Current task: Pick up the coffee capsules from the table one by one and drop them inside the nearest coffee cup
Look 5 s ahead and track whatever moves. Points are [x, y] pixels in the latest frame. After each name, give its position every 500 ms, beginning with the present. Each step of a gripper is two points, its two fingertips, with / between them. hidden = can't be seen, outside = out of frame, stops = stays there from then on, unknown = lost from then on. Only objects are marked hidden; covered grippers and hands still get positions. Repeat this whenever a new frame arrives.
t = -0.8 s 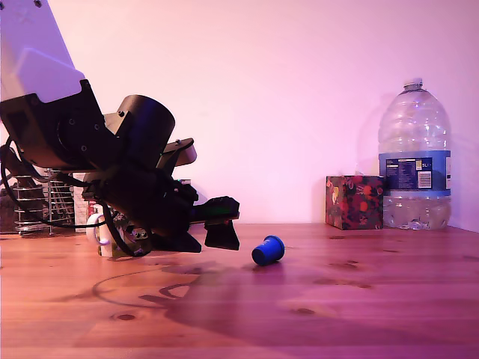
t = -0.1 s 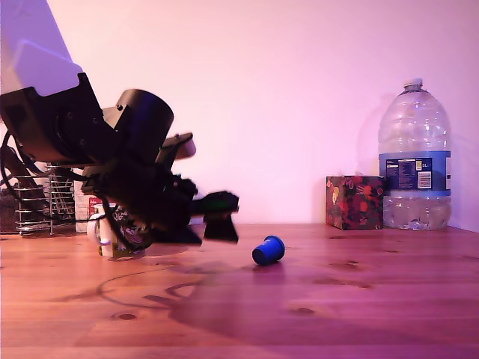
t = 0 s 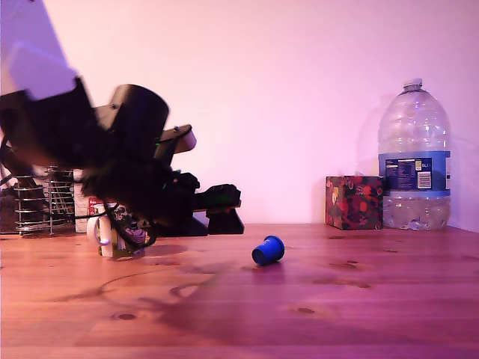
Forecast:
blue coffee capsule: [268, 251] [268, 251] [268, 251] [268, 251] [268, 251] [274, 251] [275, 249] [269, 237] [232, 213] [171, 181] [117, 172]
blue capsule lid: [275, 247] [275, 247] hidden hidden hidden [283, 248] [288, 249] [290, 254] stops
gripper: [208, 235]/[242, 232] [222, 238]/[256, 238] [228, 238]/[262, 238] [250, 230]/[284, 229] [259, 251]/[294, 252] [264, 253]/[281, 254] [267, 254]/[278, 254] [270, 241]/[281, 242] [224, 200]/[235, 199] [156, 183]/[169, 182] [101, 178]/[114, 178]

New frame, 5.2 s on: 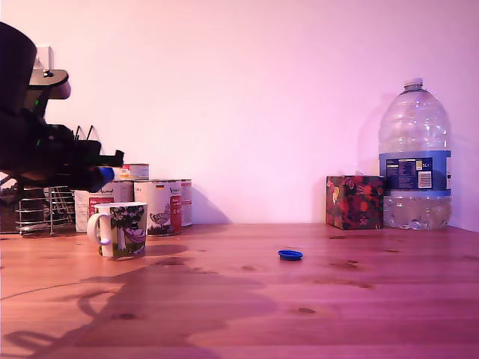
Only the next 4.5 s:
blue coffee capsule: [101, 177] [111, 188] [113, 187] [116, 187] [118, 186] [118, 187] [117, 188] hidden hidden hidden
gripper: [88, 180]/[101, 180] [95, 191]/[107, 192] [91, 177]/[103, 177] [99, 169]/[110, 167] [109, 187]/[120, 186] [108, 187]/[119, 186] [103, 189]/[123, 187] [107, 189]/[119, 187] [116, 180]/[117, 180] [97, 151]/[98, 151]

